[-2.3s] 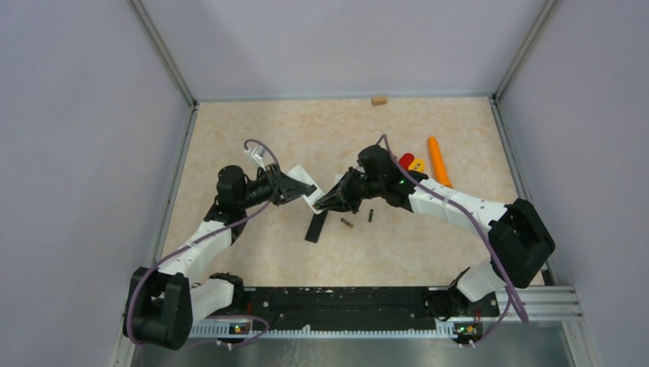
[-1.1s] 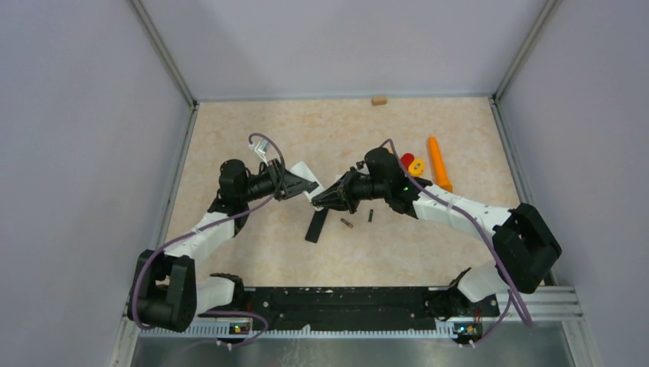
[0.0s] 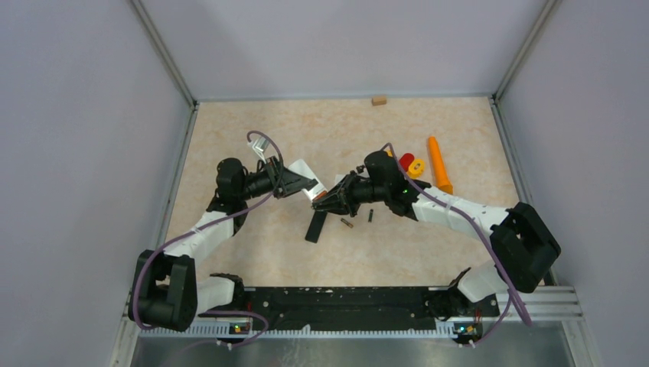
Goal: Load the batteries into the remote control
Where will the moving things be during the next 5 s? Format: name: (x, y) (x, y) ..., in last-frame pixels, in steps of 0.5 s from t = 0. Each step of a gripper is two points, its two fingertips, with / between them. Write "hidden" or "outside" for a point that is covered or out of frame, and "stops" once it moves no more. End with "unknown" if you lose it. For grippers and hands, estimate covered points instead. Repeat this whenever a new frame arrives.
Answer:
robot's right gripper: (314, 204)/(315, 208) (311, 197)/(319, 215) (326, 182)/(340, 205) (338, 183)/(360, 186) (321, 196)/(339, 193) (311, 206)/(327, 201) (311, 205)/(324, 202) (312, 204)/(321, 203) (311, 202)/(319, 201) (310, 201)/(316, 198) (313, 196)/(320, 193)

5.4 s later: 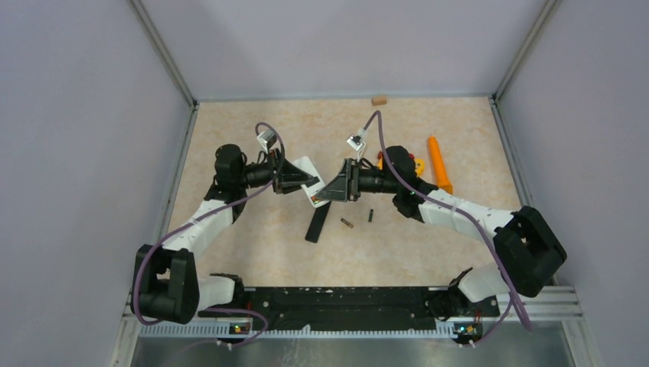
white remote control: (311, 181) (302, 181) (292, 180) (288, 181) stops
robot's left gripper: (313, 180)/(314, 177) (310, 179)/(311, 176) (293, 180)/(295, 178) (285, 182)/(288, 180) stops
robot's right gripper: (316, 196)/(318, 195) (314, 192)/(324, 190) (339, 164)/(356, 152) (346, 192)/(353, 174) (340, 188)/(345, 171) (341, 187)/(344, 175) (342, 187)/(344, 179) (341, 186)/(346, 167) (339, 187)/(341, 168) (338, 188)/(339, 174) (339, 187)/(340, 176)

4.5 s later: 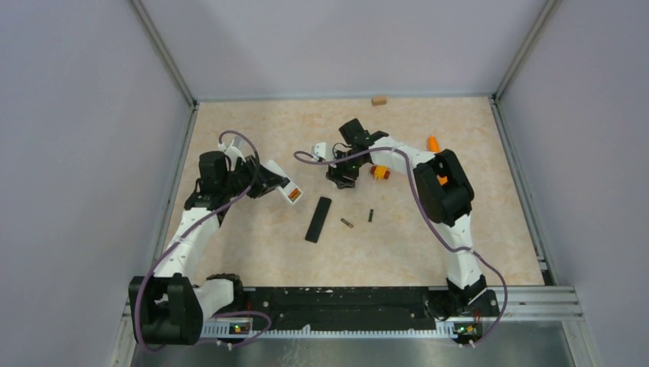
white battery cover: hidden hidden hidden (339, 177) (339, 182) (338, 189) stops
robot's right gripper: (338, 188)/(339, 174) (339, 187)/(340, 176) (352, 197)/(357, 184) (337, 166)/(344, 162) (339, 171)/(344, 167) (349, 195)/(357, 188) (333, 194)/(353, 179) (332, 198)/(348, 186) stops

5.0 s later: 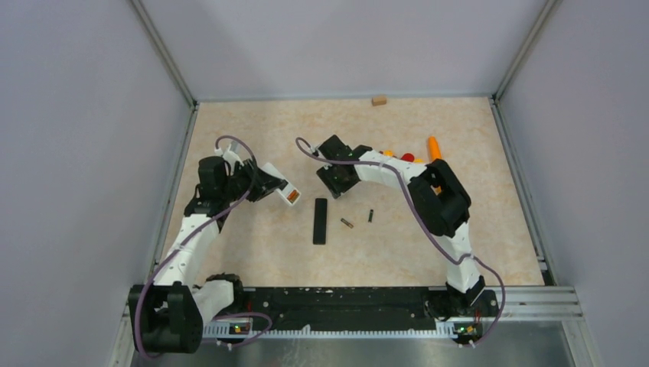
white remote control: (281, 185) (296, 180) stops
robot's left gripper: (281, 184)/(283, 181) (296, 177)/(298, 175) (298, 176)/(301, 175) (297, 175)/(299, 174) (297, 175)/(300, 174) (298, 178)/(301, 178) stops
robot's right gripper: (336, 195)/(346, 187) (335, 185)/(344, 175) (324, 197)/(330, 184) (317, 201)/(323, 188) (314, 197)/(320, 184) (312, 196)/(319, 183) (312, 198)/(318, 185) stops

